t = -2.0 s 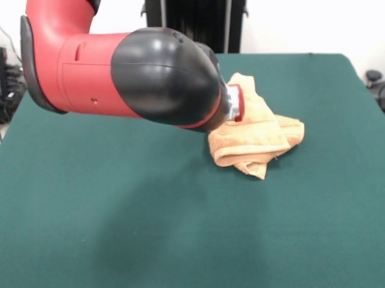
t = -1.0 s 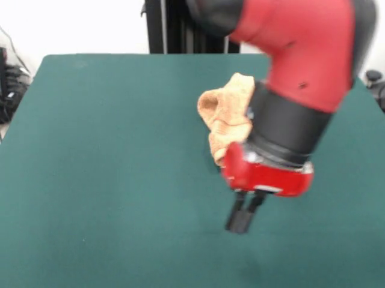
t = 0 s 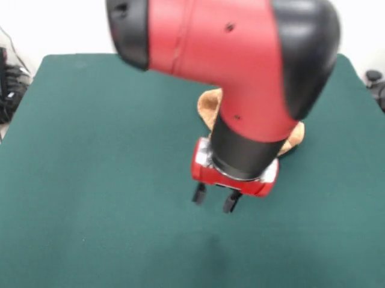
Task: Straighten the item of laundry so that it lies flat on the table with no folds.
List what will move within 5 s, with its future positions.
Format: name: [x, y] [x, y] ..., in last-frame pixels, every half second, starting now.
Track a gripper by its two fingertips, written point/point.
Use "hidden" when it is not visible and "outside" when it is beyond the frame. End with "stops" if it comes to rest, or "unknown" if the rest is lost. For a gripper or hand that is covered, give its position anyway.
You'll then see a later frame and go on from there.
orange towel: [247, 127] [247, 127] [247, 127] [247, 127] [247, 127] [247, 127] [247, 127] [239, 128] [233, 129] stops
gripper: [216, 208]/[214, 207] [237, 209]/[211, 201] [269, 188]/[243, 182] [294, 168]/[266, 162] [312, 162]/[285, 157] [330, 137]/[303, 133] [321, 130]/[295, 125] [258, 153]/[235, 147] [209, 166]/[186, 158] [145, 189]/[119, 177] [121, 180]/[93, 169]

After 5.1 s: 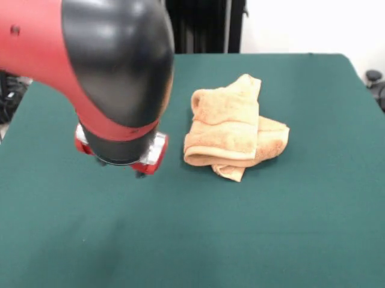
gripper: [135, 175]/[108, 165] [203, 169]/[178, 164] [227, 171]/[203, 167] [241, 162]/[218, 159] [250, 134]/[227, 132] [249, 130]/[227, 128] [242, 129]/[233, 128] [236, 128]/[236, 128] [214, 125]/[214, 125] [153, 92]/[153, 92] [135, 84]/[135, 84]

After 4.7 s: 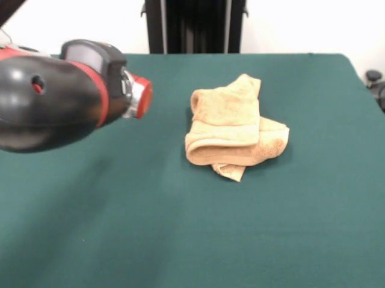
gripper: [139, 86]/[139, 86] [143, 93]/[143, 93] [180, 155]/[157, 149] [220, 162]/[197, 156] [229, 151]/[206, 145] [224, 146]/[208, 142] [219, 150]/[219, 150] [232, 163]/[232, 163] [251, 166]/[230, 160] [253, 165]/[232, 159] [245, 154]/[224, 148]

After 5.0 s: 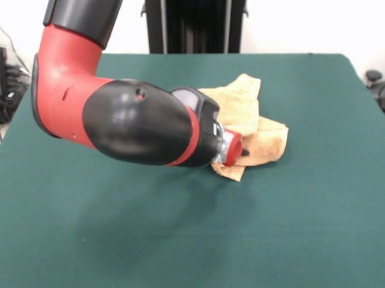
gripper: [245, 154]/[224, 148] [227, 123]/[208, 117] [213, 118]/[194, 112] [210, 116]/[191, 110] [210, 116]/[190, 110] [204, 108]/[184, 102] [186, 100]/[167, 93] [190, 112]/[171, 105] [196, 126]/[176, 119] [193, 125]/[180, 121] [187, 123]/[187, 123]

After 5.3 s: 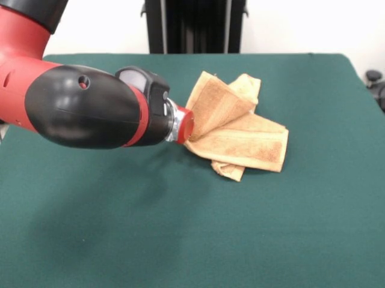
orange towel: [232, 125] [218, 117] [167, 110] [136, 126] [133, 156] [132, 160] stops
gripper: [187, 123]/[187, 123] [163, 100]/[163, 100] [109, 63]/[109, 63] [81, 57]/[81, 57] [86, 63]/[64, 51] [89, 62]/[64, 49] [95, 59]/[69, 46] [71, 137]/[43, 124] [62, 155]/[32, 142] [73, 151]/[45, 139] [92, 149]/[65, 138]

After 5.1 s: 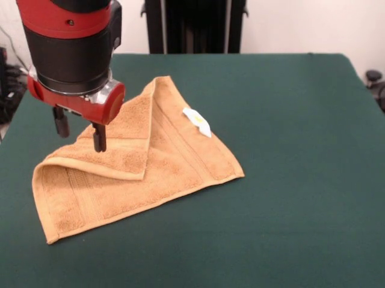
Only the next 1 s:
gripper: [94, 149]/[68, 138] [105, 148]/[81, 138] [113, 159]/[90, 150]

